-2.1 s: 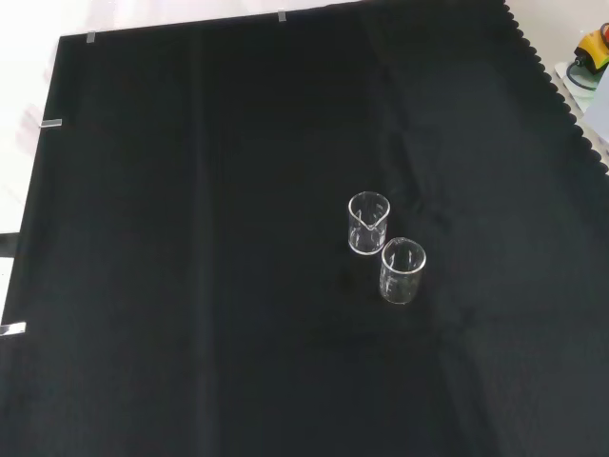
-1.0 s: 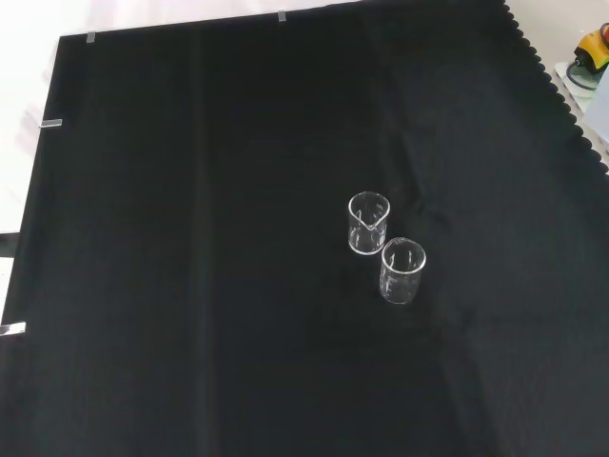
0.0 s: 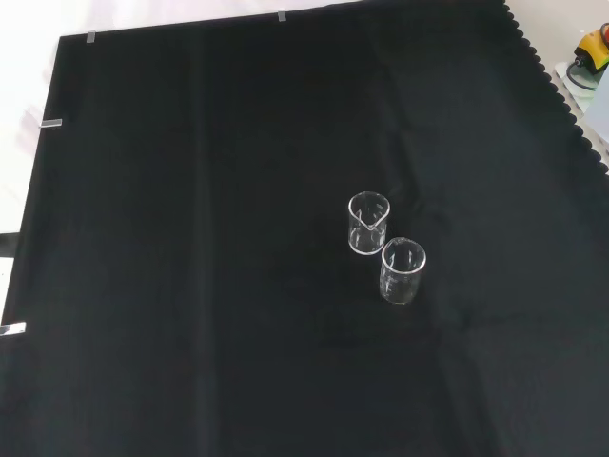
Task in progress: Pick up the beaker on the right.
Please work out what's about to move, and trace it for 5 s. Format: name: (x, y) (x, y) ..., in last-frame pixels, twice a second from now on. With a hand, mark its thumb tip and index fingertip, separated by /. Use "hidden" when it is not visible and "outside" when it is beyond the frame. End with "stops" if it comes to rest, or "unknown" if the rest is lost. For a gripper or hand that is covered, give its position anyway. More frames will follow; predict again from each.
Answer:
white and black robot hand: outside outside (430, 33)/(356, 11) (413, 52)/(341, 31) (403, 61)/(332, 42) (392, 93)/(322, 80) (394, 129)/(324, 124) (399, 143)/(327, 141) (404, 151)/(332, 155) (405, 162)/(333, 168) (405, 173)/(334, 181)

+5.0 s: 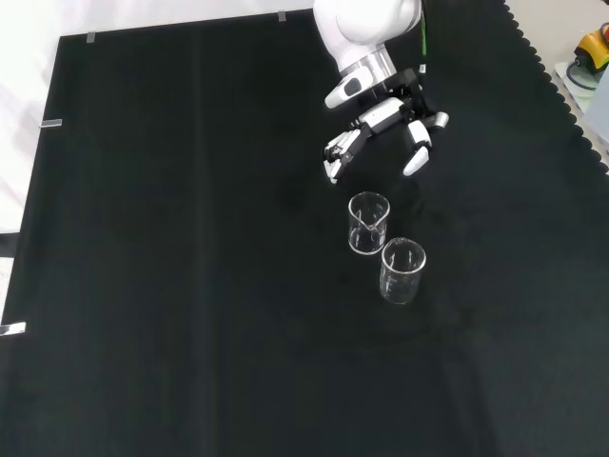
white and black robot hand: (405, 173)/(334, 181) (403, 183)/(332, 191) (401, 192)/(331, 201) (400, 199)/(331, 208) (398, 203)/(332, 212) (396, 210)/(331, 220) (396, 215)/(331, 226) (396, 219)/(333, 231) stops

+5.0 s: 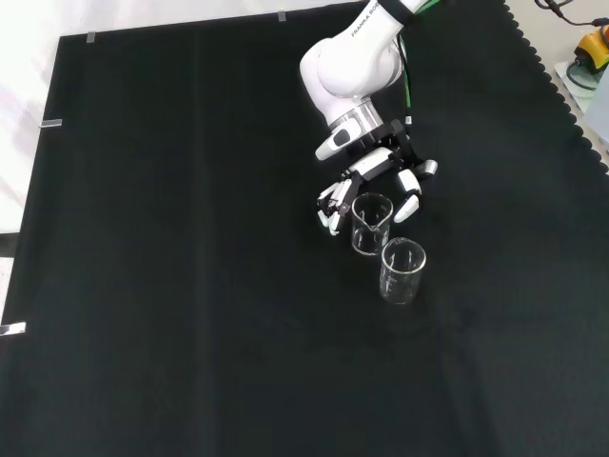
clear glass beaker: (371, 225) (371, 225) (371, 225) (371, 225) (371, 225) (373, 225) (376, 221) (377, 212) (381, 203) (385, 198) (388, 195)
white and black robot hand: (397, 221)/(335, 233) (396, 222)/(336, 233) (396, 224)/(339, 233) (395, 225)/(343, 233) (395, 226)/(346, 233) (400, 229)/(350, 233) (404, 228)/(353, 229) (407, 219)/(354, 220) (411, 209)/(356, 210) (415, 204)/(360, 206) (420, 202)/(364, 204)

